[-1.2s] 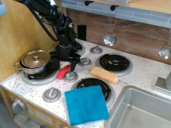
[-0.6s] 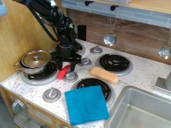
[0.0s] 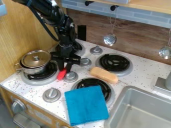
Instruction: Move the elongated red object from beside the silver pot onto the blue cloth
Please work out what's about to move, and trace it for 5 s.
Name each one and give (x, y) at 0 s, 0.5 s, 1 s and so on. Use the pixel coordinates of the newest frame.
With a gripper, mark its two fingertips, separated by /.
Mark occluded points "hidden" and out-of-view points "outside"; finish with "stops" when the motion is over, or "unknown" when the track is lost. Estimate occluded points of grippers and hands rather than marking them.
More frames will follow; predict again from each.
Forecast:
elongated red ridged toy: (63, 73) (63, 72) (63, 72) (63, 73) (62, 75) (62, 76) (62, 73) (61, 72) (59, 78) (60, 91) (64, 105)
black robot gripper: (61, 71)/(67, 72) (59, 70)/(69, 72) (57, 70)/(71, 72) (58, 71)/(70, 72) (59, 72)/(67, 73) (61, 72)/(65, 73) (61, 69)/(65, 70) (60, 67)/(65, 68) (59, 72)/(64, 73) (61, 84)/(66, 85) (66, 97)/(70, 99)

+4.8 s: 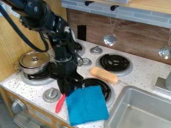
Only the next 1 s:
elongated red ridged toy: (61, 102) (71, 109) (83, 110)
black robot gripper: (63, 94)/(67, 96) (72, 100)/(77, 102) (82, 99)/(89, 102)

